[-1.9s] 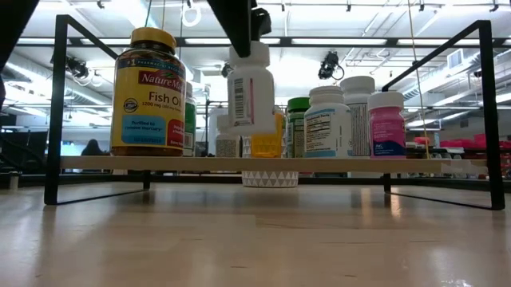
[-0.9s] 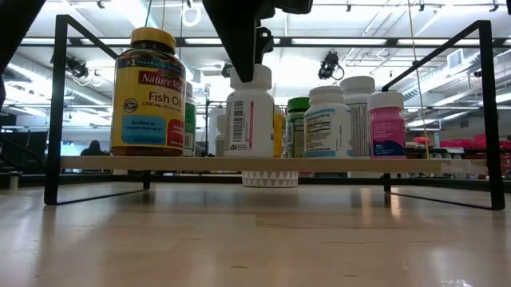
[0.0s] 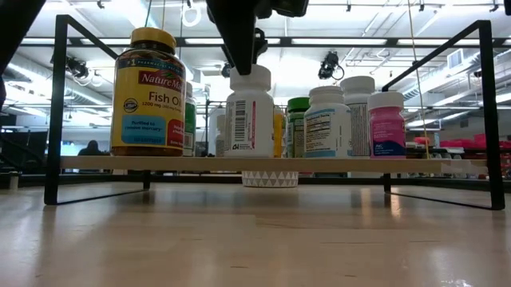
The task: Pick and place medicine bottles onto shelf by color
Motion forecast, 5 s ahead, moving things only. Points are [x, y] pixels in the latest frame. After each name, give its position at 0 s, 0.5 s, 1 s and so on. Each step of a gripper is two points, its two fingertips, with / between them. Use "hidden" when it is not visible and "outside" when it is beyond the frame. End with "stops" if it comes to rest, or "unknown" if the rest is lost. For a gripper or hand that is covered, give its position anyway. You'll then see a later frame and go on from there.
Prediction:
robot's left gripper: [248, 97]/[245, 81] [257, 31]/outside outside outside outside outside outside [123, 9]/[123, 9] [131, 30]/[131, 30] [132, 36]/[132, 36] [126, 48]/[125, 47]
robot's right gripper: outside outside outside outside outside outside [403, 6]/[403, 7] [409, 38]/[409, 38] [402, 55]/[401, 55] [398, 52]/[398, 52] [395, 74]/[395, 75]

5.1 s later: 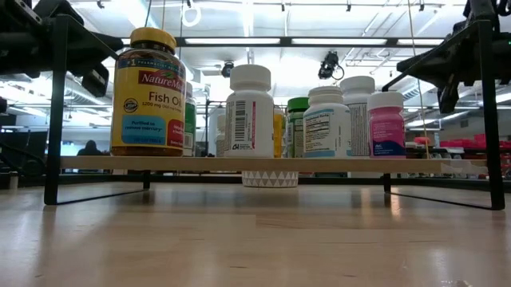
robot's left gripper: [125, 48]/[124, 47] [125, 63]/[123, 61] stops

